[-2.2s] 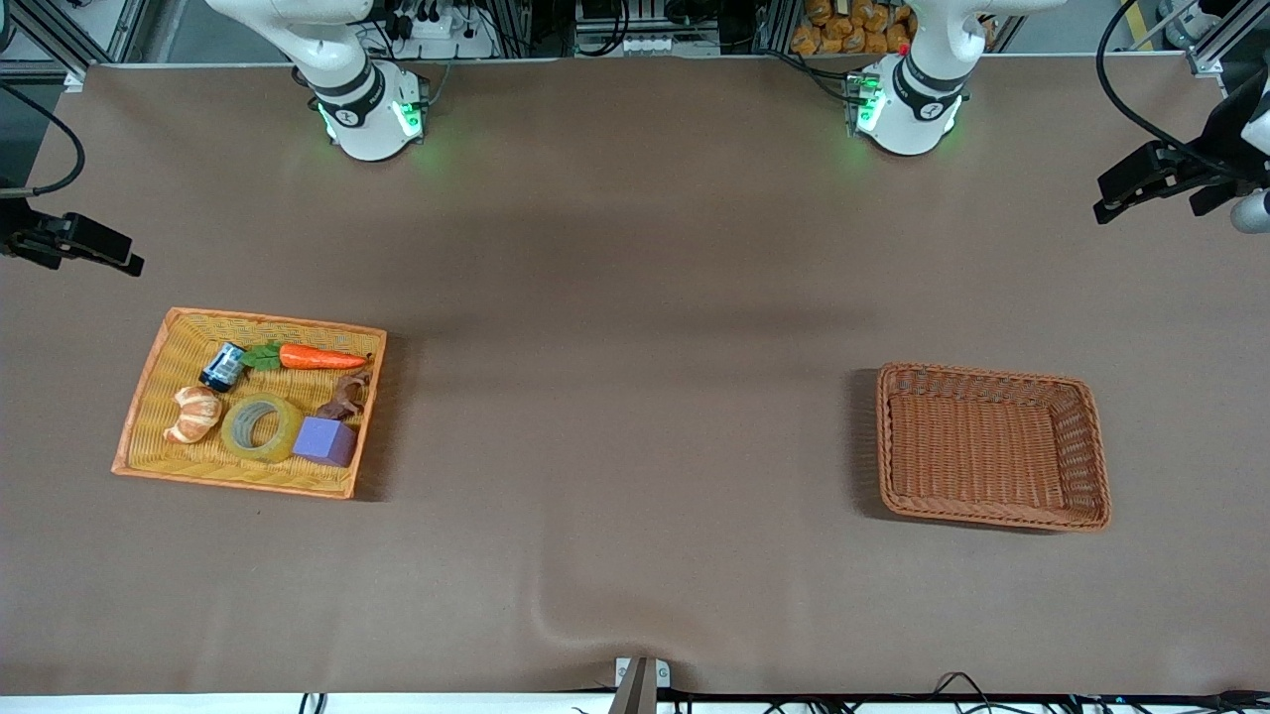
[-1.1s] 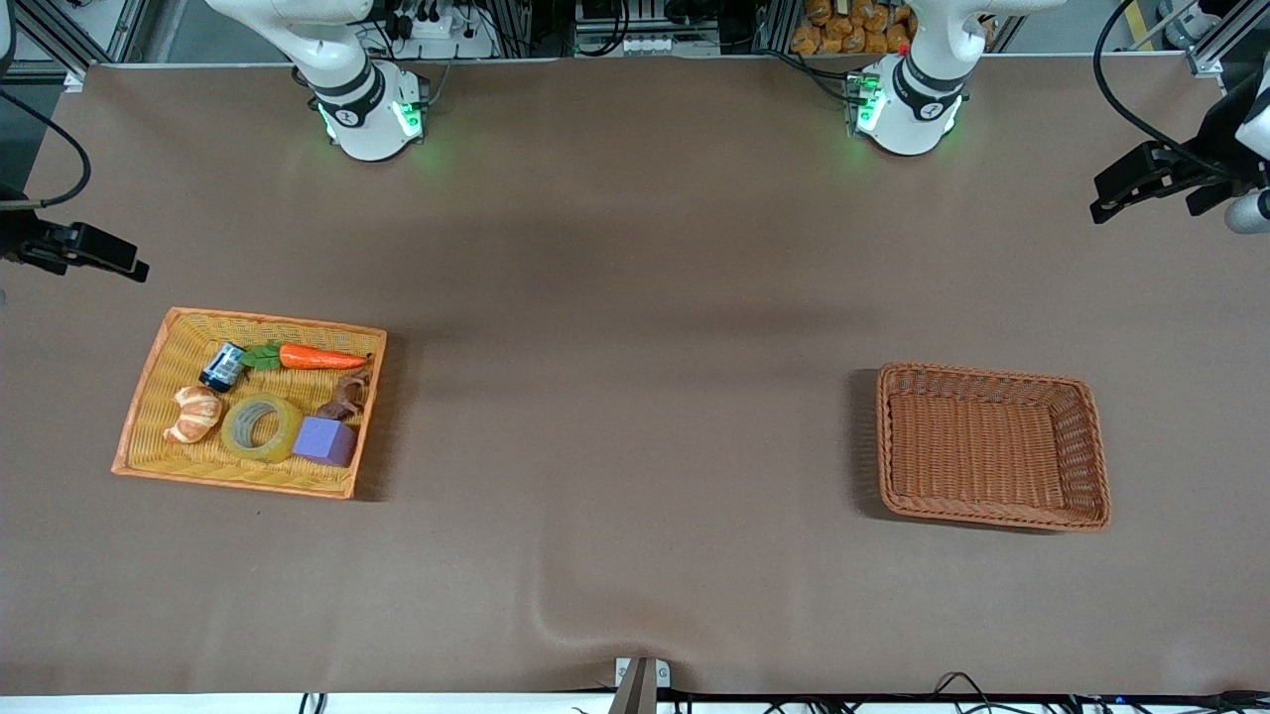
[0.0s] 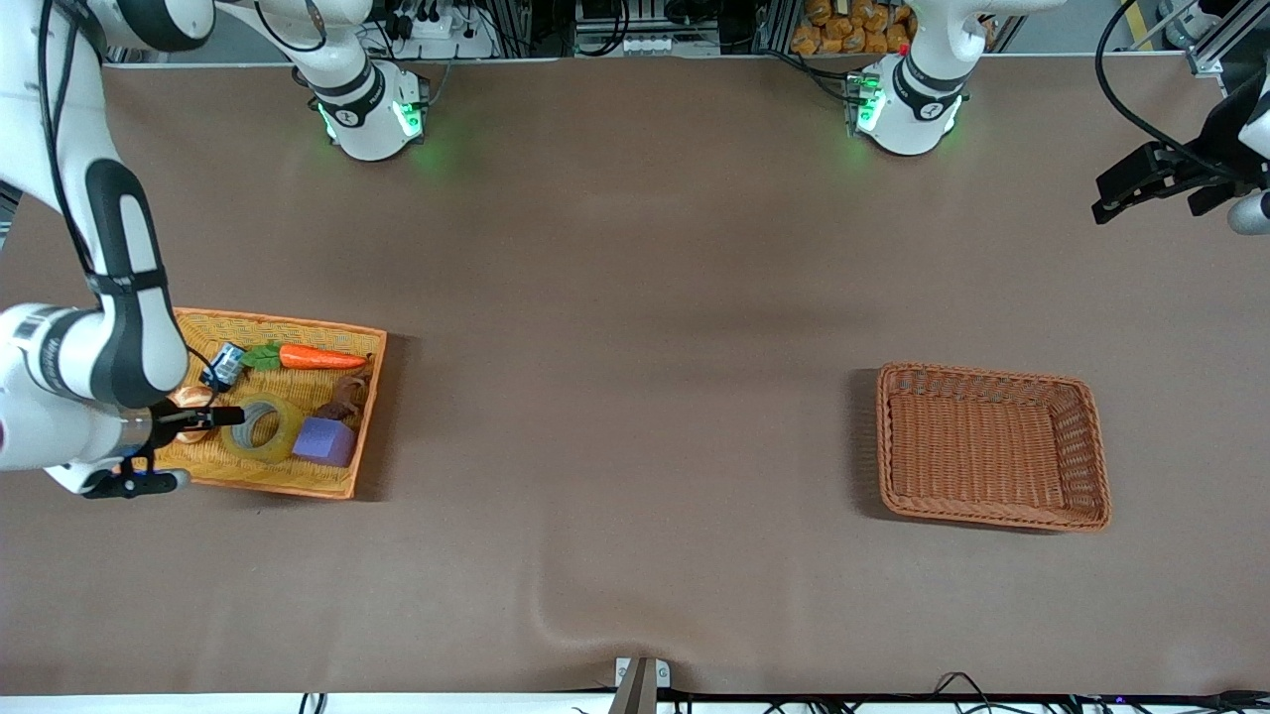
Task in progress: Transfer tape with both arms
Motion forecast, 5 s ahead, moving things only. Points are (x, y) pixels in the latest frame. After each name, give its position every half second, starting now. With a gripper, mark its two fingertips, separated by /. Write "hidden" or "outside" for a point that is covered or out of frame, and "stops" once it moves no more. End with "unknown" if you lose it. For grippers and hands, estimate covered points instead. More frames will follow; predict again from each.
yellow tape roll: (262, 428) (262, 428) (262, 428) (217, 433) (269, 430) (432, 402) (617, 369) (672, 367) stops
robot's left gripper: (1100, 217)/(1188, 208) (1105, 217)/(1193, 207) (1107, 218)/(1194, 208) (1107, 218)/(1194, 208) (1107, 219)/(1194, 209) (1099, 228)/(1184, 218) (1085, 243)/(1169, 234) (1083, 252)/(1165, 243) (1056, 271)/(1135, 263) (931, 326)/(996, 327) (749, 372)/(807, 368)
robot's right gripper: (182, 421)/(238, 416) (202, 429)/(253, 423) (223, 428)/(247, 424) (184, 444)/(197, 441) (205, 439)/(218, 434) (417, 405)/(430, 402) (582, 361)/(595, 362) (632, 356)/(662, 364) (493, 393)/(550, 404) (313, 401)/(372, 400) (151, 365)/(222, 359)

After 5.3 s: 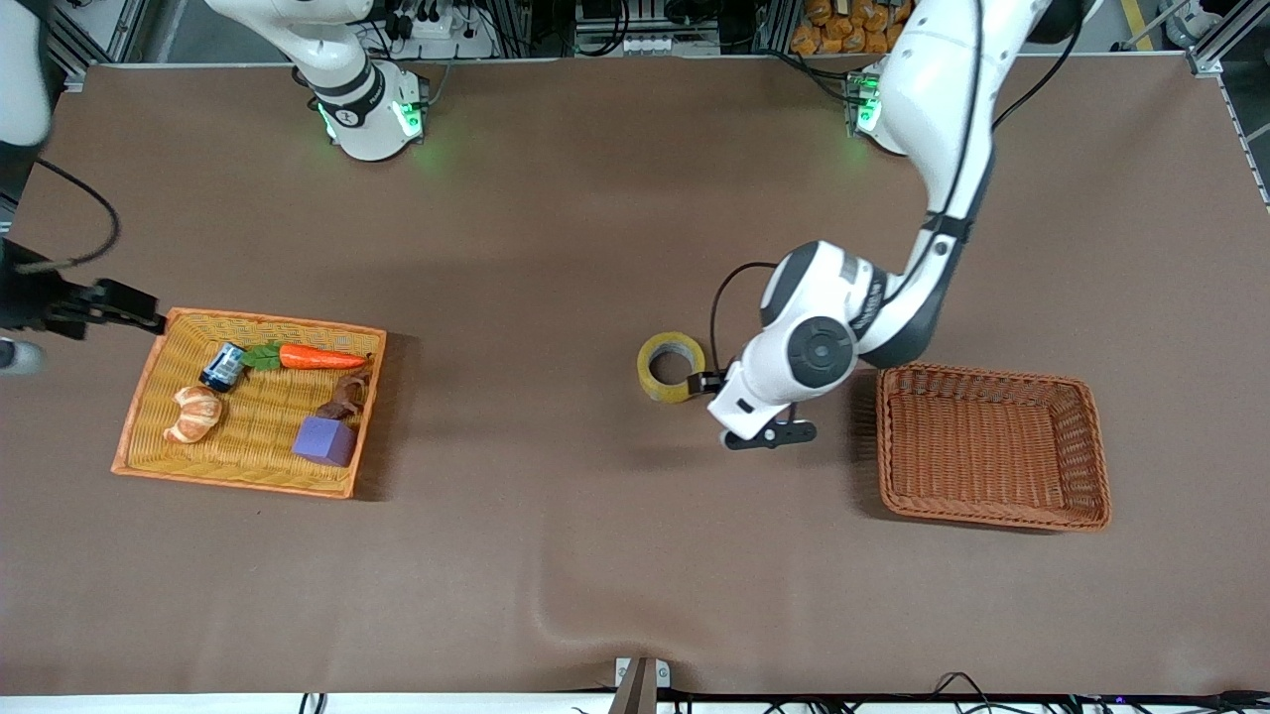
yellow tape roll: (671, 367) (676, 374) (682, 382) (696, 397) (843, 426) (940, 433) (947, 438) stops
robot's left gripper: (701, 387)/(756, 381) (668, 369)/(720, 365) (683, 366)/(712, 362) (715, 392)/(727, 390) (874, 429)/(888, 426) (961, 430)/(974, 429) (969, 435)/(982, 433) (980, 444)/(1011, 442) (1077, 425)/(1148, 427) (1117, 372)/(1201, 376) (1151, 341)/(1239, 343)
robot's right gripper: (85, 331)/(159, 327) (44, 290)/(121, 292) (43, 268)/(121, 271) (50, 270)/(127, 272) (53, 271)/(130, 273) stops

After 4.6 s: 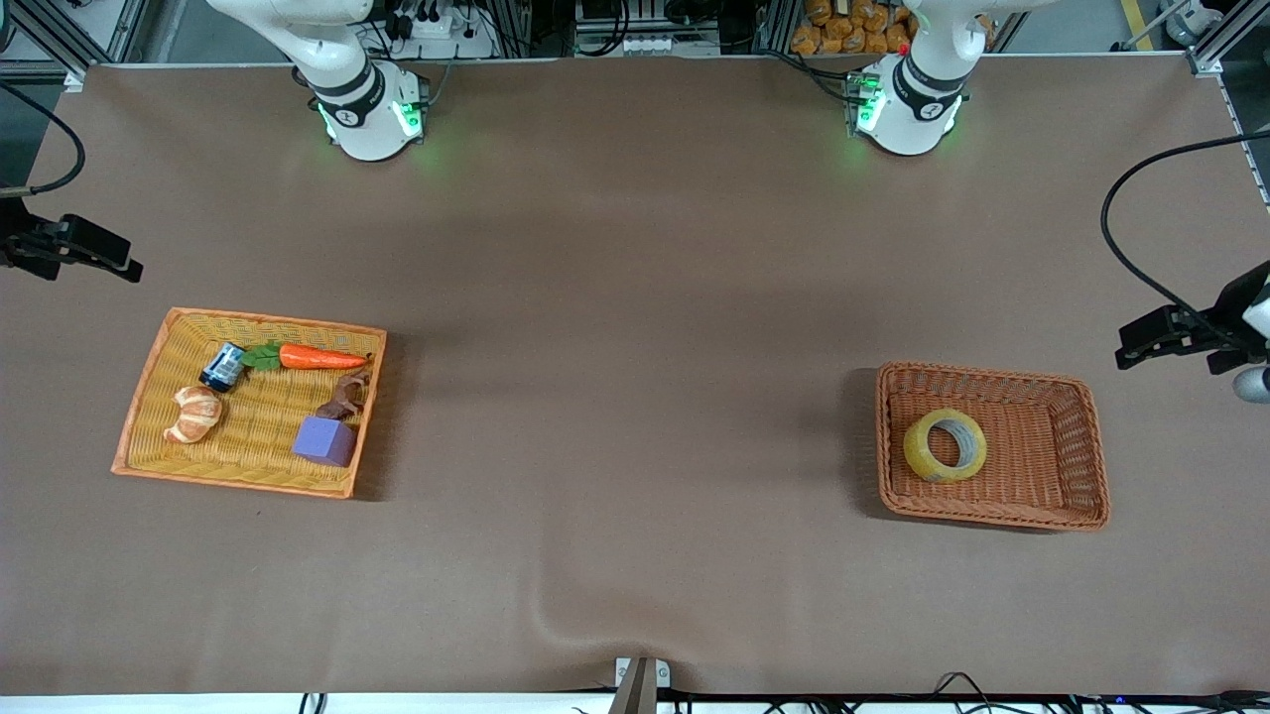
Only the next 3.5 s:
robot's left gripper: (1125, 361)/(1210, 365) (1165, 326)/(1254, 327) (1167, 291)/(1255, 291) (1158, 256)/(1244, 257) (1165, 228)/(1252, 229) (1165, 222)/(1251, 221) (1137, 226)/(1220, 219) (1110, 225)/(1193, 217)

